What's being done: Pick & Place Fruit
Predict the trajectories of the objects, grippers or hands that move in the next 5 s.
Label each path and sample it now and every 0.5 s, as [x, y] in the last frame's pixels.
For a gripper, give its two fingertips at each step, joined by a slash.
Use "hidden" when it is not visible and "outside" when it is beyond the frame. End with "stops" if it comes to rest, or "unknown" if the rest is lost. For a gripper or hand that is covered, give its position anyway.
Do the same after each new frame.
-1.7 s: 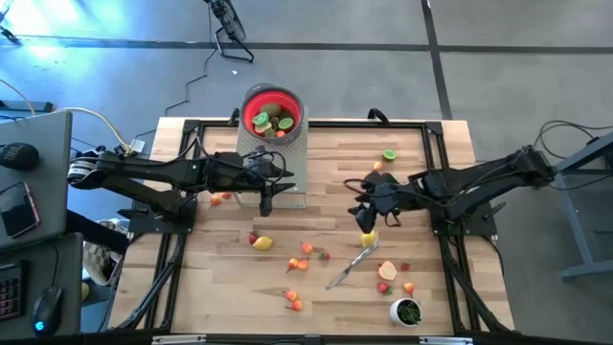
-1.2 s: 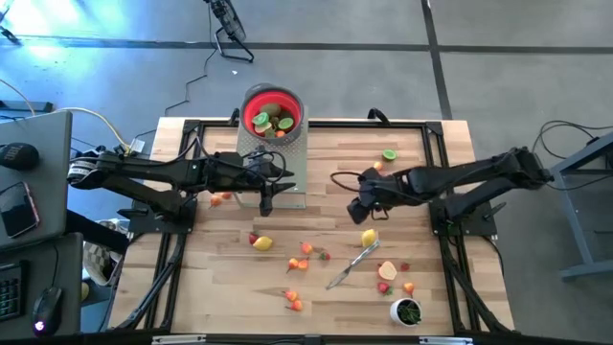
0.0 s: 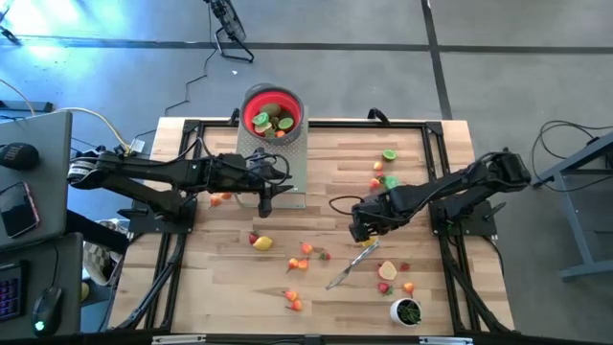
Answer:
yellow lemon: [369, 238] [369, 238] [369, 238] [369, 238] [369, 237] [369, 236] [362, 219] [354, 201] [346, 187] [342, 182] [342, 174]
robot's right gripper: [362, 236]/[379, 230] [361, 239]/[378, 234] [359, 242]/[375, 237] [361, 241]/[374, 237] [362, 241]/[373, 238] [362, 243]/[373, 238] [356, 235]/[366, 229] [347, 211]/[354, 204] [334, 191]/[339, 180] [334, 189]/[338, 177] [334, 182]/[339, 170]

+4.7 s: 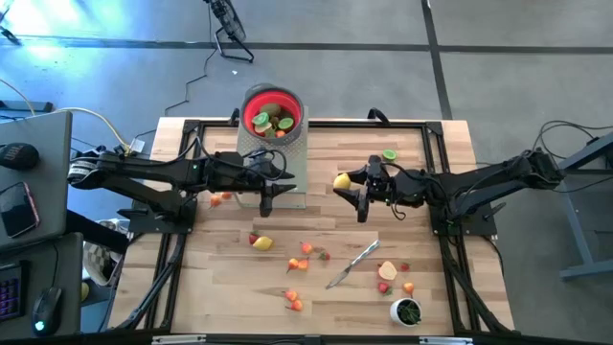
yellow lemon: [342, 182] [342, 169] [337, 157] [322, 145] [296, 125] [288, 107] [293, 100] [284, 119] stops
robot's left gripper: [295, 178]/[296, 187] [292, 186]/[293, 194] [275, 175]/[276, 181] [247, 172]/[247, 177] [235, 172]/[235, 177] stops
robot's right gripper: [334, 188]/[338, 176] [333, 178]/[338, 165] [333, 163]/[339, 151] [316, 150]/[322, 139] [285, 130]/[293, 118] [278, 111]/[286, 100] [284, 104]/[293, 94] [284, 108]/[292, 98] [297, 129]/[299, 122] [339, 152]/[340, 150] [352, 188]/[353, 188]

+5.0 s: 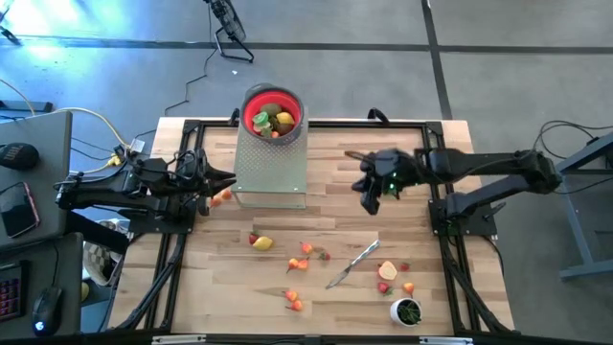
robot's left gripper: [236, 176]/[236, 181] [236, 176]/[237, 181] [238, 186]/[238, 190] stops
robot's right gripper: [352, 188]/[353, 188] [353, 219]/[353, 218] [354, 233]/[354, 232] [338, 239]/[338, 238] [324, 237]/[324, 236] [323, 241]/[322, 234] [322, 255]/[320, 240] [319, 263]/[318, 252] [318, 263]/[316, 252] [317, 266]/[315, 255] [316, 263]/[315, 258]

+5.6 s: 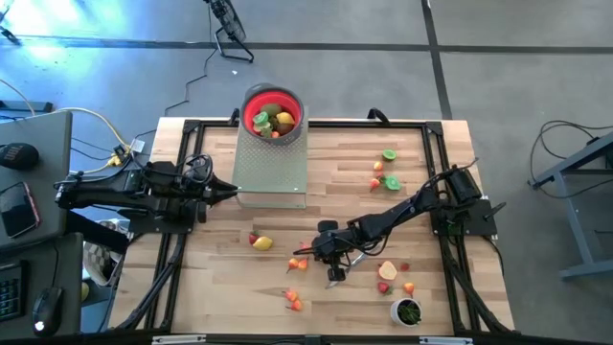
small dark red strawberry: [319, 257] hidden hidden hidden hidden hidden [303, 138] [300, 133] [296, 124] [292, 115] hidden
robot's right gripper: [315, 261]/[315, 261] [311, 254]/[311, 254] [305, 232]/[305, 232] [303, 219]/[303, 219] [299, 206]/[299, 205] [293, 178]/[293, 178] [299, 135]/[299, 135] [286, 123]/[286, 123] [288, 108]/[288, 108] stops

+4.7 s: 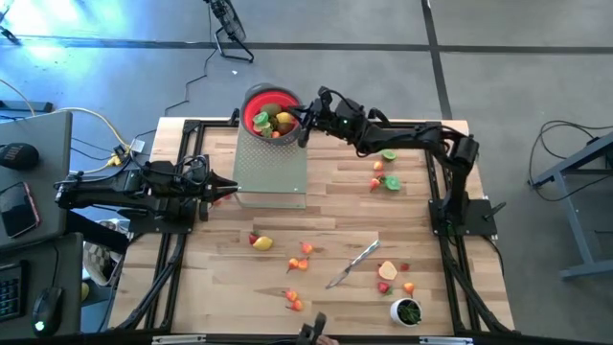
robot's right gripper: [287, 108]/[287, 108] [287, 106]/[287, 106] [287, 113]/[290, 107] [305, 132]/[307, 127] [338, 169]/[338, 167] [346, 203]/[346, 202] [343, 220]/[343, 219] [362, 240]/[362, 239] [394, 250]/[394, 250] [393, 264]/[393, 264] [396, 273]/[398, 270]

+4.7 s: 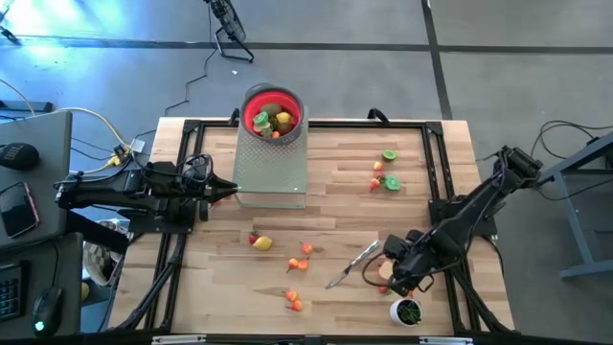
large red strawberry: [384, 287] [384, 287] hidden hidden hidden hidden [378, 301] stops
robot's right gripper: [395, 270]/[395, 270] [392, 275]/[398, 265] [383, 279]/[393, 263] [379, 280]/[390, 264] [378, 280]/[389, 264] [379, 279]/[389, 266] [380, 280]/[390, 267] [380, 279]/[389, 267] [379, 279]/[388, 267] [370, 277]/[378, 264] [345, 270]/[350, 256]

